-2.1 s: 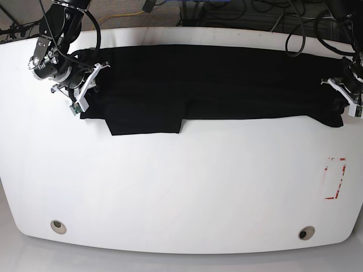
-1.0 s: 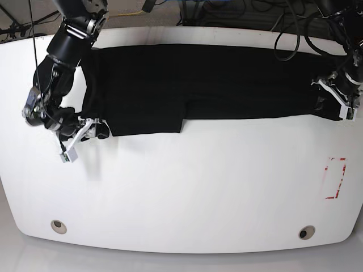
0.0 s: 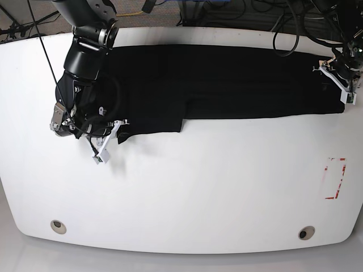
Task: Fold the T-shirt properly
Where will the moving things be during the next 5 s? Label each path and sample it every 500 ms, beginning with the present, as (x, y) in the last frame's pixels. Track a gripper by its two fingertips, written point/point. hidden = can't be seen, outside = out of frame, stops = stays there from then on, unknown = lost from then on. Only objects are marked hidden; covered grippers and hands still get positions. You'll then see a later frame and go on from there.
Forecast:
black T-shirt: (208, 85) (210, 84) (212, 81) (213, 80) (213, 81) (212, 82) (212, 81) (202, 82) (190, 84) (181, 84) (176, 84)
robot's left gripper: (339, 94)/(324, 92) (338, 94)/(323, 92) (340, 90)/(326, 89) (343, 102)/(329, 101) outside/(351, 106) (351, 94)/(338, 98) (339, 91)/(337, 92) (326, 95)/(324, 94) (284, 99)/(281, 98) (239, 103)/(237, 102) (215, 109)/(211, 106)
robot's right gripper: (127, 133)/(125, 134) (121, 120)/(121, 120) (111, 91)/(108, 91) (103, 89)/(87, 90) (134, 86)/(118, 88) (137, 88)/(119, 91) (133, 92)/(123, 94) (121, 92)/(117, 93) (123, 93)/(119, 94) stops

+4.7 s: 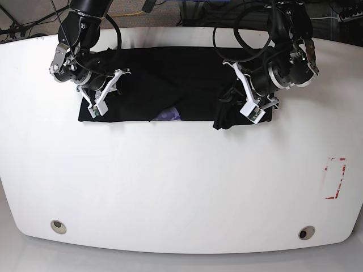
black T-shirt: (177, 84) (176, 84) (175, 84) (174, 84) (174, 84) (174, 85) (170, 93) (175, 100) (193, 103) (199, 105) (203, 107)
robot's left gripper: (227, 105)/(225, 104) (209, 109)/(197, 99) (219, 117)/(207, 107) (258, 91)/(252, 88) (258, 87)/(253, 85) (261, 91)/(255, 88) (249, 93)/(243, 91) (230, 89)/(225, 86) (229, 90)/(223, 87) (229, 91)/(224, 88) (270, 115)/(265, 114)
robot's right gripper: (125, 93)/(121, 95) (123, 94)/(119, 95) (122, 97)/(117, 98) (90, 107)/(74, 107) (93, 97)/(81, 94) (115, 90)/(113, 90) (106, 100)/(105, 100) (137, 112)/(135, 112) (181, 118)/(180, 119) (214, 111)/(203, 121) (225, 119)/(210, 131)

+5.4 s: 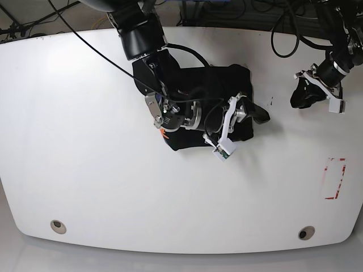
black T-shirt: (204, 107) (203, 109) (201, 111) (200, 114) (201, 116) (202, 118) (205, 121) (233, 116) (257, 109) (264, 104) (263, 105)
robot's left gripper: (302, 111)/(297, 110) (275, 107)/(270, 104) (228, 101)/(223, 96) (233, 98)/(228, 95) (243, 111)/(238, 107) (236, 111)/(231, 107) (243, 116)/(238, 112) (262, 144)/(256, 140) (272, 146)/(266, 142) (289, 114)/(273, 111) (287, 109)/(271, 113)
robot's right gripper: (265, 124)/(251, 137) (234, 132)/(219, 147) (190, 139)/(184, 143) (178, 141)/(172, 144) (169, 136)/(163, 140) (159, 149)/(153, 153) (161, 140)/(155, 144) (187, 106)/(181, 111) (233, 86)/(228, 92) (215, 107)/(209, 113) (206, 116)/(200, 122)

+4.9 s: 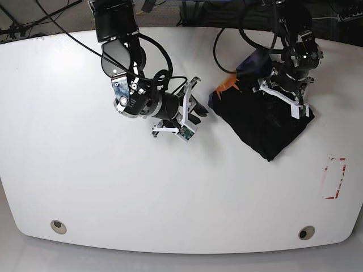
black T-shirt: (262, 105) (266, 108) (270, 110) (295, 109) (325, 107) (349, 105) (351, 102) stops
robot's left gripper: (284, 107)/(269, 110) (277, 119)/(261, 124) (272, 108)/(256, 113) (300, 110)/(285, 106) (329, 111)/(316, 104) (361, 98)/(349, 92) (360, 115)/(347, 107) (322, 143)/(306, 140) (285, 104)/(267, 100) (267, 36)/(253, 31) outside
robot's right gripper: (206, 115)/(200, 122) (206, 116)/(200, 122) (204, 118)/(198, 124) (198, 123)/(191, 129) (195, 124)/(189, 130) (195, 121)/(189, 128) (193, 126)/(186, 133) (150, 147)/(143, 151) (119, 109)/(111, 112) (115, 52)/(107, 55) (126, 2)/(119, 5)

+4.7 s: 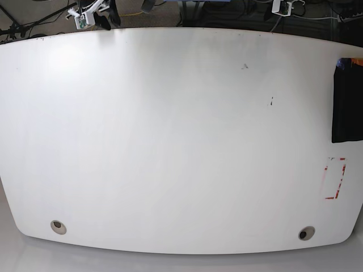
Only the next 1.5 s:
robot's left gripper: (267, 19)/(253, 15) outside outside outside
robot's right gripper: (116, 29)/(108, 31) outside outside outside

